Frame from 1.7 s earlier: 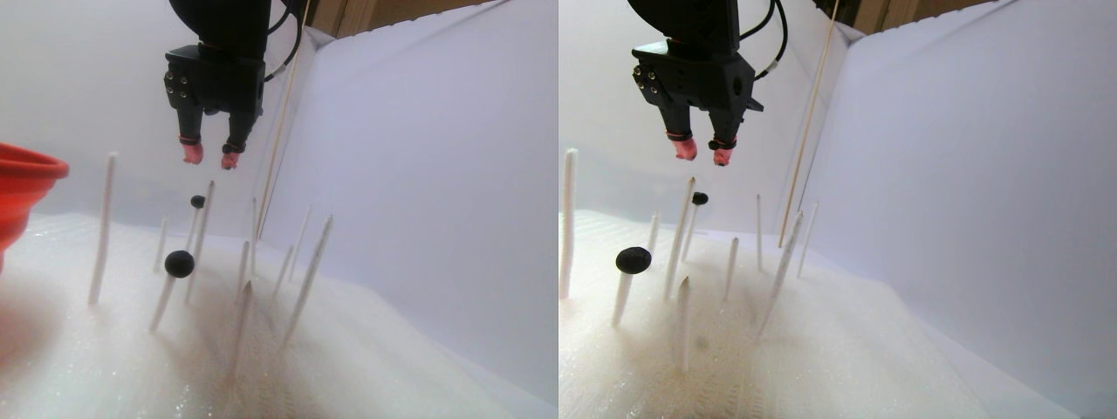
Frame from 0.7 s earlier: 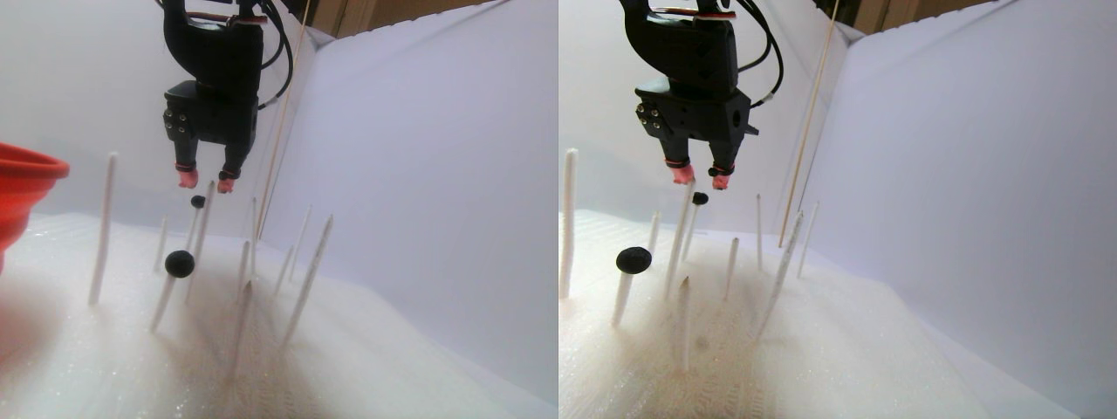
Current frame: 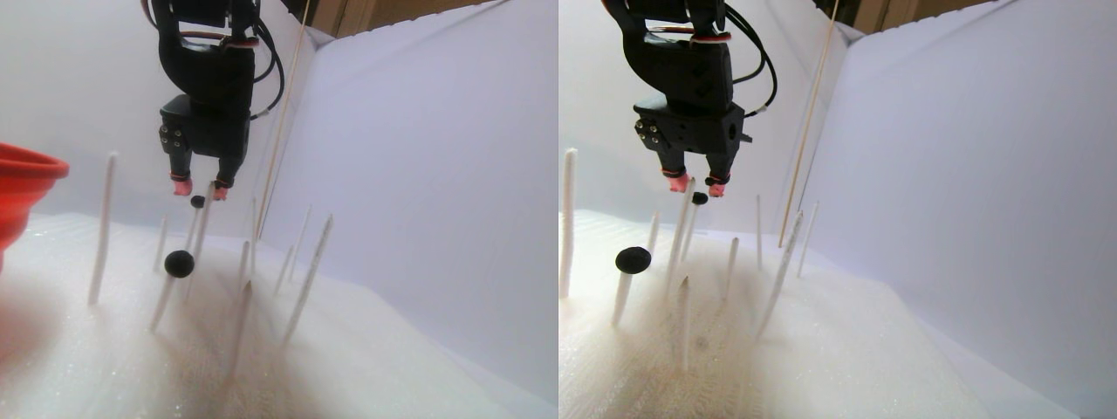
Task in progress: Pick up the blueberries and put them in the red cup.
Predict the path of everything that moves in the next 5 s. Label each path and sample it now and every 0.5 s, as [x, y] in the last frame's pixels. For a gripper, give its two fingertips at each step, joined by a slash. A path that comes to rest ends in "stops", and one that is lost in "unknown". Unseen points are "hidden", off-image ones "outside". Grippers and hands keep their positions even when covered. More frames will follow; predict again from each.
dark blueberry: [197, 203] [197, 203] [197, 203] [197, 203] [197, 203] [197, 203] [193, 199] [185, 193] [173, 185] [157, 173] [139, 159]
black gripper with pink fingertips: [183, 194]/[218, 199] [183, 198]/[218, 203] [182, 201]/[217, 207] [182, 204]/[216, 209] [182, 205]/[215, 209] [182, 206]/[213, 209] [177, 204]/[208, 207] [168, 199]/[198, 203] [156, 191]/[186, 196] [140, 179]/[172, 184] [121, 165]/[155, 170]

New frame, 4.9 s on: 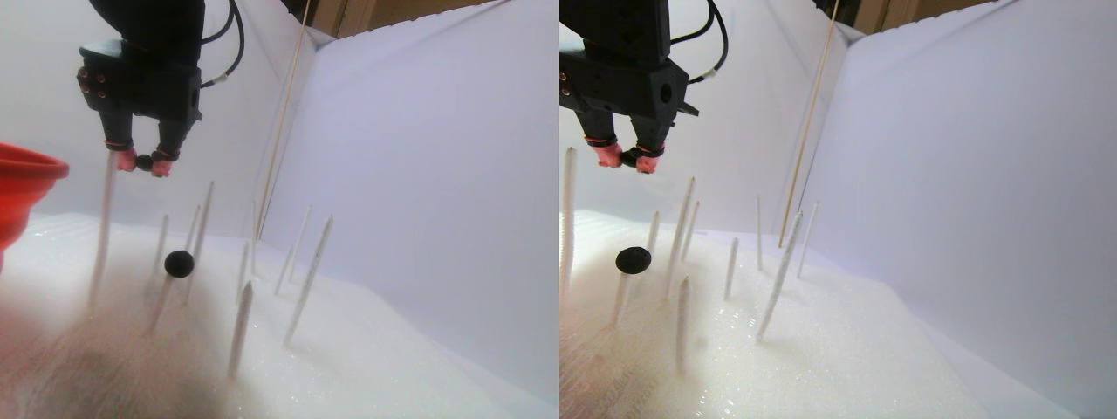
dark blueberry: [143, 162] [123, 147] [103, 131] [84, 115] [54, 98] [18, 70] [2, 56] hidden hidden hidden hidden
black gripper with pink fingertips: [126, 168]/[159, 173] [104, 153]/[140, 160] [82, 138]/[120, 147] [59, 120]/[101, 131] [28, 107]/[73, 117] [5, 82]/[41, 94] [0, 68]/[25, 81] [0, 61]/[23, 73] [4, 59]/[52, 74] [41, 57]/[102, 70] [95, 52]/[155, 61]

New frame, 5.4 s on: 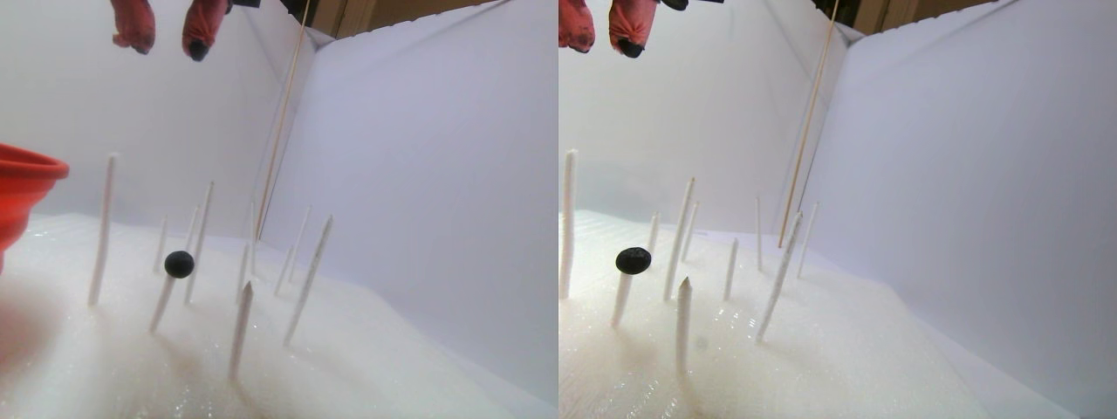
black gripper with pink fingertips: [138, 49]/[195, 56] [164, 91]/[220, 96] [173, 129]/[230, 133] [170, 162]/[228, 165] [165, 195]/[222, 198] [162, 215]/[217, 219] [161, 228]/[212, 231] [158, 243]/[209, 247] [156, 253]/[206, 258] [151, 258]/[202, 263] [149, 258]/[201, 264]

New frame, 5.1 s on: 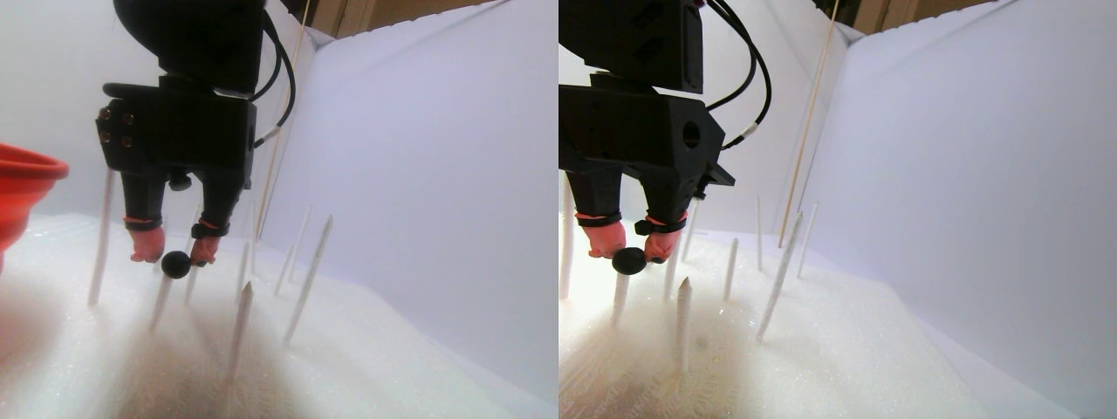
dark blueberry: [174, 264] [178, 265] [182, 267] [185, 271] [185, 266] [178, 249] [168, 225] [159, 200] [141, 172] [108, 152] [66, 126]
black gripper with pink fingertips: [148, 258]/[201, 264] [152, 267]/[208, 269] [155, 271]/[208, 272] [159, 278]/[208, 279] [161, 272]/[207, 275] [155, 255]/[200, 258] [145, 231]/[191, 235] [135, 207]/[182, 212] [115, 179]/[165, 184] [80, 157]/[133, 164] [38, 133]/[94, 141]

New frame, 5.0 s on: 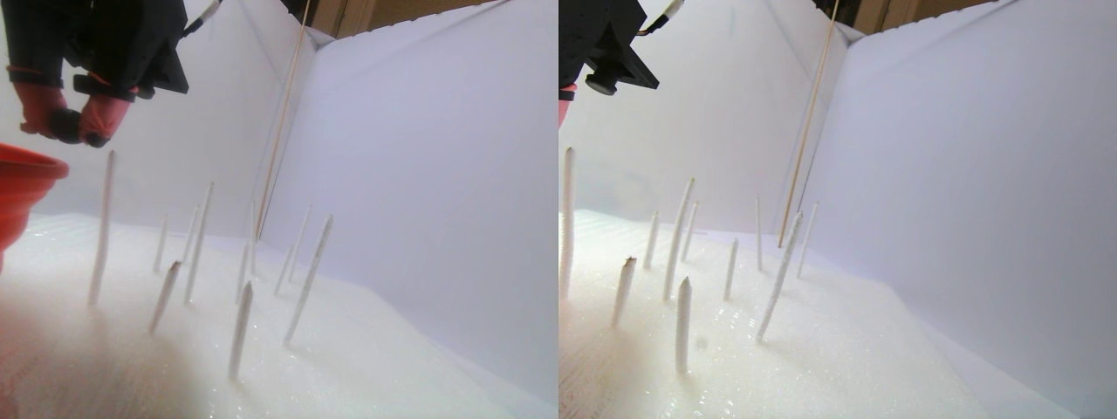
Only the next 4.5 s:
dark blueberry: [66, 126] [28, 103] hidden hidden hidden hidden hidden hidden hidden hidden
black gripper with pink fingertips: [38, 133]/[94, 141] [0, 110]/[58, 120] [3, 80]/[56, 96] [40, 69]/[94, 85] [98, 65]/[146, 78] [146, 53]/[186, 63] [174, 41]/[210, 50] [189, 23]/[222, 31] [195, 5]/[229, 12] outside

